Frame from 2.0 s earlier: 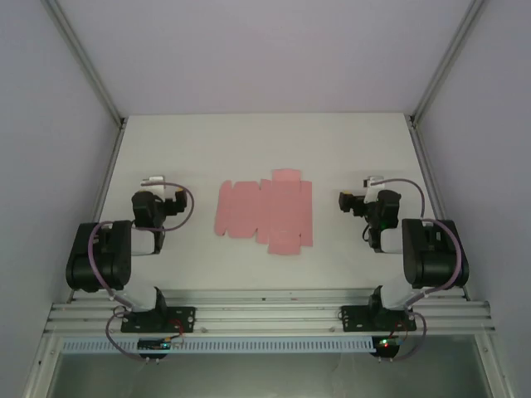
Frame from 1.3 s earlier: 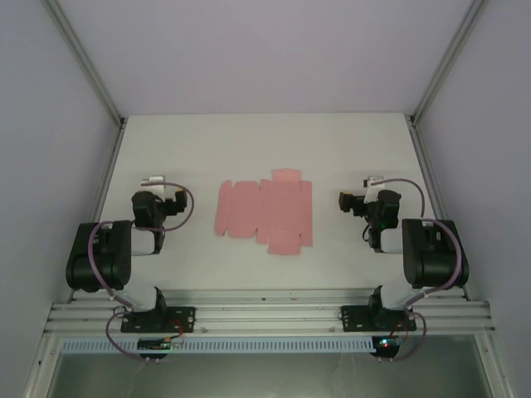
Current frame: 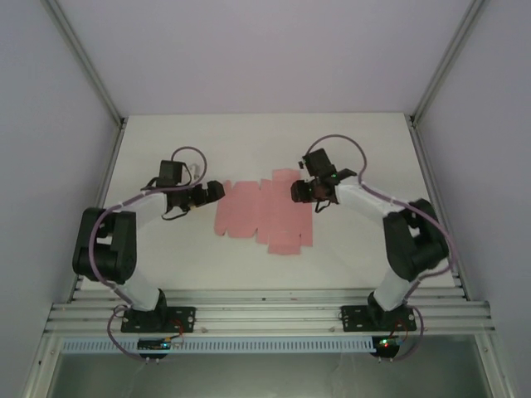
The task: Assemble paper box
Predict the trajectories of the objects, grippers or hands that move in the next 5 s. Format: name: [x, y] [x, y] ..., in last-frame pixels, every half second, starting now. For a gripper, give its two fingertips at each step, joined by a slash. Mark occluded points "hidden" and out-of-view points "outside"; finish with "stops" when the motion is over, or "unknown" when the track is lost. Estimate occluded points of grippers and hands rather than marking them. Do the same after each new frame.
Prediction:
pink paper box: [267, 211] [267, 211] [271, 209] [270, 200] [269, 189] [272, 181] [278, 174] [280, 172] [269, 199] [269, 218] [268, 220]
robot's left gripper: [203, 197]/[224, 190] [216, 203]/[234, 196] [227, 201]/[239, 195] [240, 195]/[246, 192] [240, 183]/[240, 183] [243, 167]/[243, 167] [238, 165]/[238, 166] [230, 161]/[235, 166] [189, 199]/[216, 195] [181, 201]/[209, 197] [178, 198]/[205, 191]
robot's right gripper: [295, 191]/[306, 190] [298, 203]/[305, 203] [298, 202]/[304, 202] [297, 200]/[303, 201] [298, 195]/[313, 196] [320, 187]/[337, 185] [320, 190]/[325, 185] [322, 190]/[322, 190] [306, 214]/[306, 214] [297, 190]/[298, 189] [280, 181]/[280, 181]

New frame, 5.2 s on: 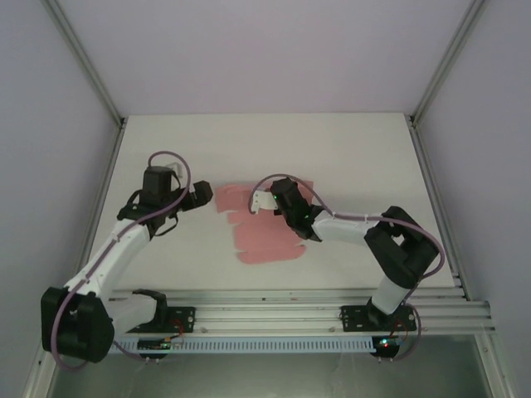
robot's left gripper: [182, 194]/[208, 186] [200, 184]/[224, 181] [218, 190]/[241, 192] [227, 184]/[251, 185] [195, 191]/[219, 188] [193, 211]/[215, 204] [214, 203]/[234, 202] [223, 196]/[246, 197] [219, 197]/[245, 200] [180, 196]/[206, 191] [196, 185]/[218, 178]
robot's right gripper: [276, 182]/[276, 182] [276, 182]/[276, 181] [277, 184]/[277, 183] [283, 187]/[283, 186] [284, 184]/[284, 184] [290, 183]/[290, 183] [289, 185]/[289, 184] [287, 190]/[287, 189] [287, 192]/[287, 191] [284, 183]/[284, 182] [281, 184]/[281, 184]

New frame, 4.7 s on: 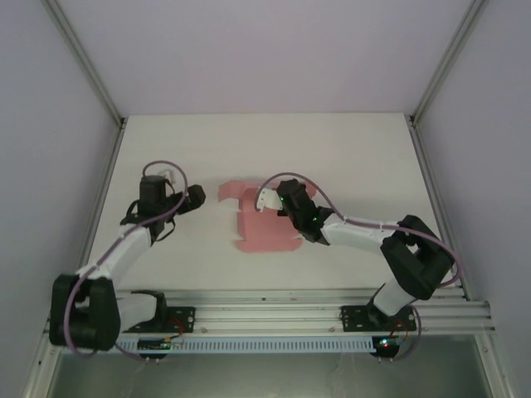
pink paper box: [269, 212] [271, 214] [276, 216] [279, 217] [276, 218] [274, 219] stops
robot's left gripper: [176, 197]/[200, 188] [210, 189]/[231, 186] [232, 192]/[251, 194] [223, 192]/[244, 196] [232, 196]/[243, 203] [239, 197]/[251, 205] [245, 201]/[254, 208] [246, 200]/[256, 206] [248, 197]/[255, 201] [250, 192]/[250, 193] [245, 194]/[252, 197]
robot's right gripper: [281, 183]/[281, 183] [281, 185]/[281, 184] [285, 185]/[285, 185] [284, 185]/[284, 185] [284, 185]/[284, 185] [282, 186]/[282, 186] [280, 191]/[280, 191] stops

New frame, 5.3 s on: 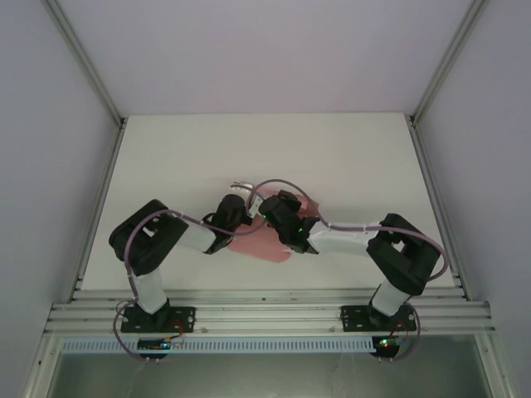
pink paper box: [270, 221] [268, 221] [266, 220] [266, 217] [264, 214] [261, 211] [260, 213] [256, 215] [256, 219] [256, 221] [250, 221]
robot's left gripper: [250, 195]/[250, 195] [246, 196]/[247, 196] [245, 192]/[246, 192] [247, 191]/[247, 191] [234, 186]/[235, 186] [235, 187]/[236, 187] [235, 188]/[236, 188] [232, 190]/[233, 190] stops
robot's right gripper: [276, 202]/[280, 193] [291, 201]/[317, 180] [299, 194]/[326, 180] [286, 189]/[311, 179] [306, 197]/[334, 191] [302, 207]/[329, 204] [284, 195]/[309, 188] [281, 197]/[307, 189] [328, 190]/[356, 188] [315, 188]/[338, 187] [278, 203]/[298, 195]

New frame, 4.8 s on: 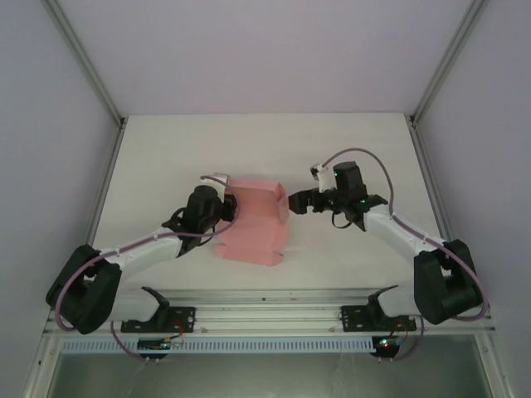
pink paper box: [253, 221] [246, 221] [250, 221] [251, 220] [256, 214] [263, 210] [265, 208] [259, 207] [250, 211] [241, 221] [244, 219]
robot's left gripper: [235, 192]/[235, 192] [229, 194]/[229, 195] [231, 194]/[231, 194] [232, 192]/[233, 193] [232, 192]/[233, 192] [234, 187]/[235, 187] [238, 187]/[239, 187] [230, 187]/[231, 187] [236, 180]/[237, 181] [258, 190]/[258, 191] [259, 198]/[258, 202]
robot's right gripper: [288, 199]/[309, 192] [274, 202]/[296, 194] [297, 198]/[318, 190] [273, 204]/[287, 192] [269, 194]/[276, 190] [283, 176]/[285, 176] [287, 173]/[289, 173] [270, 187]/[292, 178] [285, 182]/[311, 174] [317, 197]/[343, 199] [324, 202]/[349, 207]

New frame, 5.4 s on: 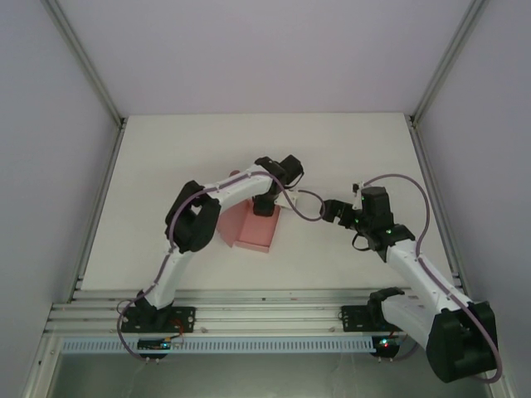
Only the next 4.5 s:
pink paper box: [246, 217] [246, 217] [246, 217] [240, 204] [255, 193] [260, 192] [261, 192] [261, 192] [262, 191] [260, 180]
robot's left gripper: [267, 192]/[265, 208] [247, 147]/[266, 173] [171, 180]/[201, 172] [167, 187]/[196, 178] [165, 186]/[194, 176] [183, 186]/[211, 181] [216, 163]/[239, 171] [233, 167]/[243, 176] [240, 176]/[240, 176] [238, 159]/[238, 159]
robot's right gripper: [325, 205]/[349, 210] [314, 200]/[339, 202] [259, 193]/[276, 179] [262, 204]/[264, 201] [280, 204]/[282, 204] [275, 209]/[292, 209] [279, 180]/[306, 169] [279, 178]/[293, 166] [284, 174]/[285, 173] [283, 161]/[284, 161]

